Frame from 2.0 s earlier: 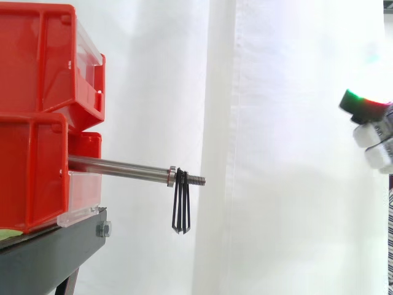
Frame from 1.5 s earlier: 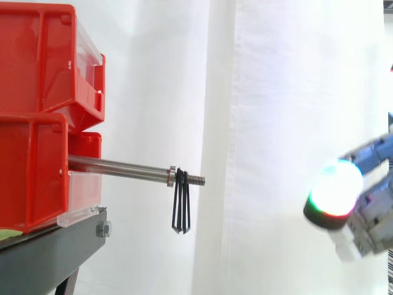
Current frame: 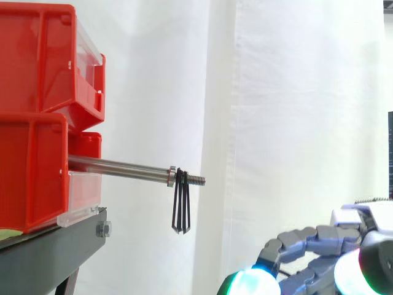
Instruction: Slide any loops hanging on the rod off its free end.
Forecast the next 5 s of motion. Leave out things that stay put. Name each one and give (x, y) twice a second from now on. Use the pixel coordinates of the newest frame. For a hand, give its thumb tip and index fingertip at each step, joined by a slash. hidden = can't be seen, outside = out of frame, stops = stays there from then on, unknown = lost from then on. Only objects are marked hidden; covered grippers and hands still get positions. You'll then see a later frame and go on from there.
robot hand with glowing fingertips: (339, 274)/(265, 281) (287, 257)/(220, 261) (273, 246)/(205, 251) (250, 224)/(182, 230) (242, 217)/(181, 226) (241, 221)/(185, 228) (239, 223)/(183, 229) (237, 226)/(181, 229) (228, 220)/(175, 224) (222, 221)/(170, 219) (223, 219)/(170, 217)

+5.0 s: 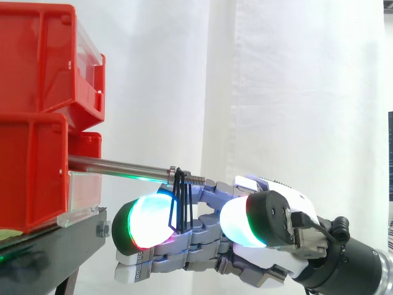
black rectangular loop: (176, 200) (181, 200) (186, 199) (191, 199) (196, 196) (200, 193) (205, 191) (223, 195) (234, 195) (240, 181) (248, 160)
black rectangular loop: (181, 202) (185, 201) (190, 200) (193, 200) (198, 196) (203, 193) (208, 190) (225, 194) (235, 194) (242, 180) (250, 159)
black rectangular loop: (187, 205) (191, 204) (198, 203) (200, 198) (204, 194) (208, 190) (212, 186) (229, 192) (239, 193) (246, 179) (253, 158)
robot hand with glowing fingertips: (223, 219)/(170, 217) (219, 218)/(181, 216) (214, 220)/(193, 224) (208, 219)/(201, 230) (215, 213)/(208, 224) (222, 207)/(215, 217) (229, 201)/(222, 211) (242, 205)/(236, 215) (250, 205)/(246, 215) (257, 188)/(254, 197) (268, 160)/(263, 168)

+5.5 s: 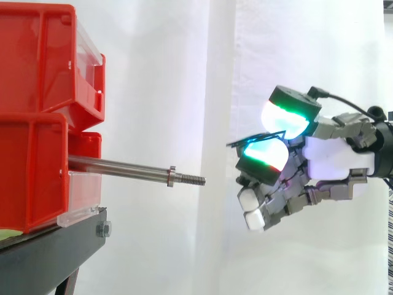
black rectangular loop: (256, 139) (259, 131) (261, 122) (268, 119) (287, 113) (284, 109) (276, 109) (268, 109) (280, 124) (315, 132) (312, 132)
black rectangular loop: (257, 138) (260, 130) (263, 121) (270, 117) (290, 108) (287, 102) hidden hidden hidden hidden hidden
black rectangular loop: (260, 138) (265, 124) (270, 110) (276, 103) (294, 104) (291, 97) hidden hidden hidden hidden hidden
robot hand with glowing fingertips: (278, 132)/(272, 140) (282, 128)/(274, 134) (285, 123)/(276, 128) (290, 125)/(277, 125) (299, 134)/(279, 125) (297, 128)/(278, 122) (295, 125)/(279, 121) (293, 122)/(279, 120) (306, 137)/(293, 134) (341, 143)/(328, 141) (338, 143)/(325, 141)

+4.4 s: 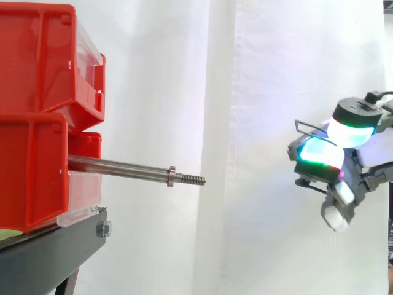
black rectangular loop: (316, 132) (313, 132) (308, 126) (306, 122) stops
robot hand with glowing fingertips: (341, 143)/(329, 141) (339, 143)/(325, 141) (334, 138)/(320, 135) (332, 134)/(317, 131) stops

